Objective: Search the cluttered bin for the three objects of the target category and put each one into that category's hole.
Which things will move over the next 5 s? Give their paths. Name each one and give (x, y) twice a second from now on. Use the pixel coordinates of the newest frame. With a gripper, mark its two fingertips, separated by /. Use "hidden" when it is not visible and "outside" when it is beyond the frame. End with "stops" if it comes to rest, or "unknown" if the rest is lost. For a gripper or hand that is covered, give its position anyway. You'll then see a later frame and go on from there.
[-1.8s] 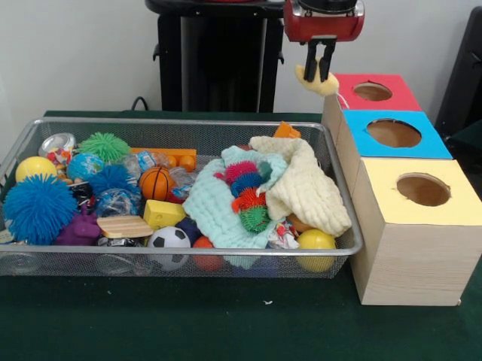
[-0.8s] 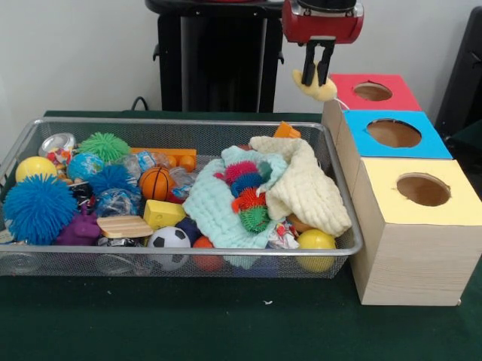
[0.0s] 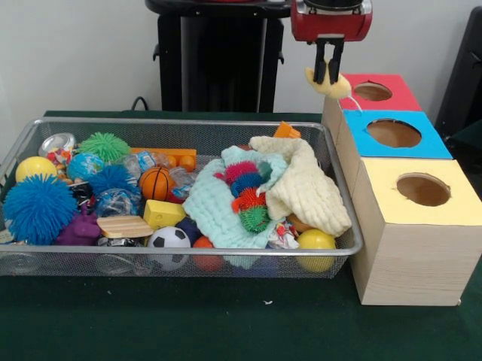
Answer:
yellow plush toy with string loop: (328, 82) (362, 74) (367, 72) (368, 73) (364, 76) (364, 75) (366, 70) (368, 68) (368, 68) (367, 71) (364, 74)
gripper: (320, 82)/(320, 82) (352, 74)/(352, 74) (372, 67)/(372, 67) (361, 74)/(361, 74) (352, 80)/(352, 80) (353, 79)/(353, 79) (357, 72)/(357, 72) (360, 69)/(360, 69) (360, 69)/(360, 69) (358, 72)/(358, 72) (357, 73)/(357, 73)

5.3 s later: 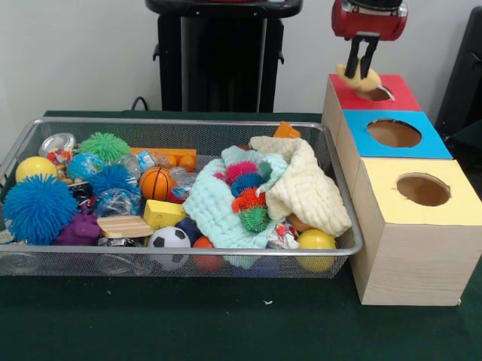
yellow plush toy with string loop: (359, 77) (351, 82) (356, 84) (365, 83) (374, 80) hidden hidden hidden hidden hidden hidden
gripper: (351, 76)/(351, 76) (341, 82)/(341, 82) (347, 84)/(347, 84) (359, 83)/(359, 83) (366, 79)/(366, 79) (376, 79)/(353, 77) (377, 80)/(353, 77) (375, 80)/(351, 77) (323, 83)/(295, 78) (262, 104)/(233, 98) (258, 128)/(230, 122)

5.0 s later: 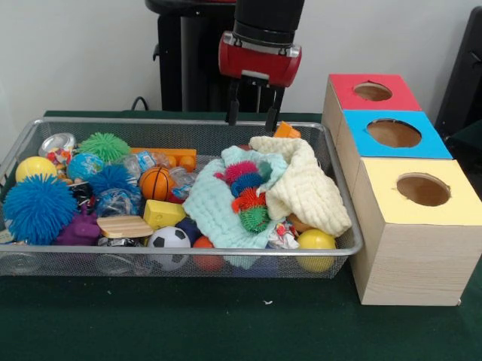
pale yellow cloth: (303, 187) (303, 187) (303, 187) (303, 187) (303, 187) (303, 187) (303, 187) (303, 188) (303, 190) (302, 194) (295, 195)
gripper: (258, 128)/(230, 122) (271, 133)/(243, 129) (288, 132)/(262, 130) (305, 133)/(278, 131) (311, 137)/(285, 136) (312, 145)/(286, 145) (303, 148)/(277, 148) (296, 152)/(269, 151) (287, 156)/(261, 156) (279, 180)/(253, 179) (253, 189)/(251, 189)

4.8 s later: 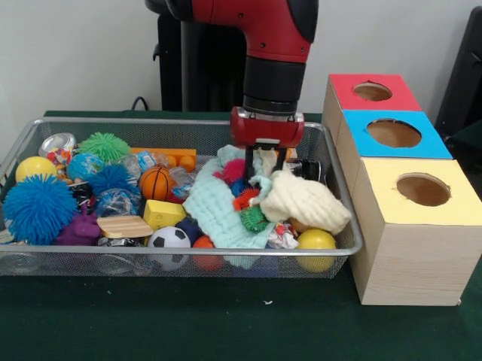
pale yellow cloth: (300, 196) (288, 193) (266, 185) (249, 172) (235, 176) (208, 192) (145, 188) (106, 174) (110, 179) (124, 184) (133, 187)
mint green cloth: (230, 206) (226, 208) (219, 208) (216, 208) (214, 207) (198, 204) (138, 192) (103, 183) (105, 182) (118, 183) (126, 185)
multicolored spiky caterpillar toy: (245, 195) (238, 196) (226, 192) (218, 185) hidden hidden (100, 165) hidden hidden (99, 162) (105, 163)
gripper: (267, 188)/(247, 187) (241, 189)/(241, 189) (218, 183)/(218, 183) (199, 172)/(199, 172) (191, 173)/(191, 173) (175, 168)/(175, 168) (104, 157)/(104, 157) (59, 151)/(59, 151) (71, 153)/(71, 153) (91, 156)/(91, 156) (109, 160)/(109, 160)

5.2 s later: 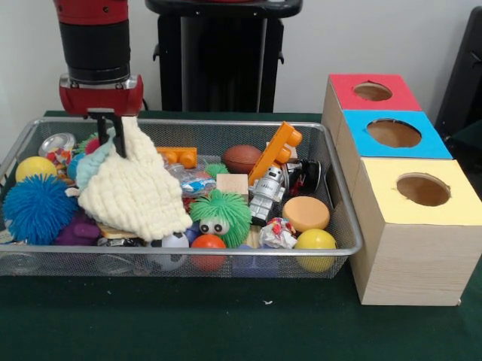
pale yellow cloth: (136, 187) (145, 188) (162, 186) (204, 190) (242, 202) (261, 200) (275, 194) (296, 184) (317, 178) (313, 177) (295, 173)
mint green cloth: (129, 185) (136, 185) (149, 181) (163, 181) (191, 183) (204, 183) (222, 177) (247, 166) (269, 161) (268, 164) (258, 168)
multicolored spiky caterpillar toy: (108, 164) (123, 162) (148, 163) (189, 165) (224, 171) (240, 167) (258, 159) (281, 153) (303, 150) (299, 151) (285, 154)
green spiky ball with eyes: (221, 218) (221, 218) (222, 218) (226, 219) hidden (234, 224) (235, 224) (236, 222) (232, 219) (228, 220) (227, 220)
gripper: (110, 159)/(110, 159) (128, 157)/(128, 157) (160, 156)/(160, 156) (211, 167)/(211, 167) (252, 172)/(252, 172) (267, 166)/(267, 166) (284, 157)/(284, 157) (305, 148)/(305, 148) (331, 142)/(331, 142) (326, 143)/(326, 143) (279, 152)/(279, 152)

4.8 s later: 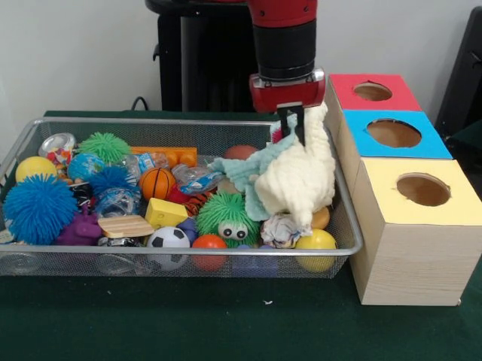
pale yellow cloth: (300, 174) (288, 171) (282, 174) (274, 180) (271, 179) stops
mint green cloth: (260, 167) (255, 171) (254, 172) stops
gripper: (290, 149)/(290, 149) (270, 159)/(248, 162) (261, 165)/(235, 167) (252, 164)/(225, 166) (220, 151)/(191, 151) (197, 159)/(168, 158) (197, 173)/(169, 172) (201, 178)/(175, 178) (196, 179)/(170, 179) (192, 176)/(166, 176) (186, 169)/(157, 167)

